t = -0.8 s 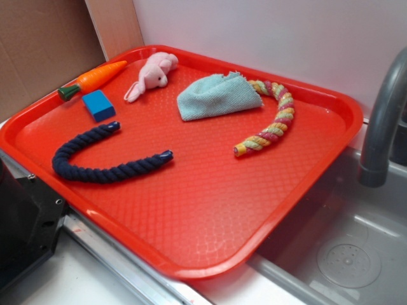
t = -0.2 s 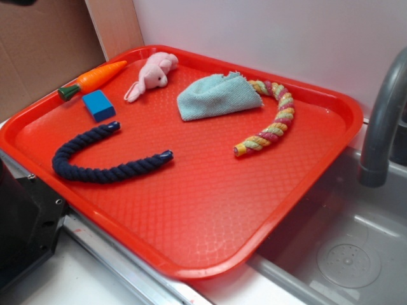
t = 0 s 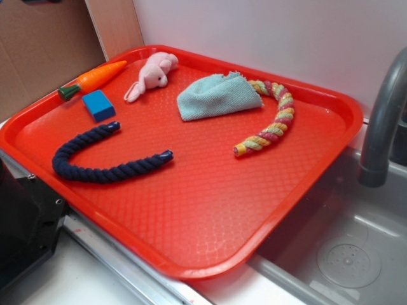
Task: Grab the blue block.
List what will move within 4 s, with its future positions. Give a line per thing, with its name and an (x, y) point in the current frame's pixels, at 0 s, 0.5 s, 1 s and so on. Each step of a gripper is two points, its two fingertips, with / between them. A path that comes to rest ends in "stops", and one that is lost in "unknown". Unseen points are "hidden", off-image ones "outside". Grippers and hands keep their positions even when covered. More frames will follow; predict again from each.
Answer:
blue block: (99, 105) (99, 105) (99, 105) (99, 105) (99, 106) (96, 109) (96, 81) (91, 46) (75, 27)
robot's right gripper: outside/(49, 5) (33, 60)/(89, 47) (57, 88)/(103, 69) (76, 104)/(116, 85) (80, 119)/(118, 100) (84, 119)/(111, 105) (80, 99)/(113, 90) (94, 51)/(132, 55) (75, 23)/(111, 25)

